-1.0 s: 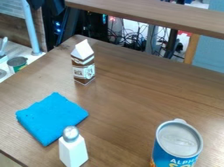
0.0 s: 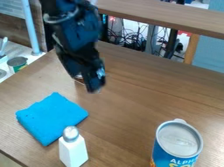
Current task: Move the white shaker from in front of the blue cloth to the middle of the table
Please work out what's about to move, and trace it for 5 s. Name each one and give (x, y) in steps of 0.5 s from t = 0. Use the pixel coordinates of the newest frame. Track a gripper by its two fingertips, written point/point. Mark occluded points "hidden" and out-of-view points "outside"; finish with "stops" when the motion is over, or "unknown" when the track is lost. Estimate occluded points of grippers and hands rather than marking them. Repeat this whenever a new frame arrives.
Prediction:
white shaker with silver cap: (73, 148) (73, 148) (73, 148) (73, 148) (74, 147) (88, 128) (108, 96) (122, 85) (130, 89) (134, 91) (134, 91)
black robot gripper: (96, 90)/(75, 76) (73, 140)/(55, 118) (54, 166)/(41, 143) (69, 166)/(57, 144) (76, 160)/(67, 144) (90, 135)/(80, 123) (111, 99)/(100, 88) (127, 87)/(115, 77) (136, 91)/(123, 81) (140, 92)/(125, 80) (141, 83)/(124, 69)

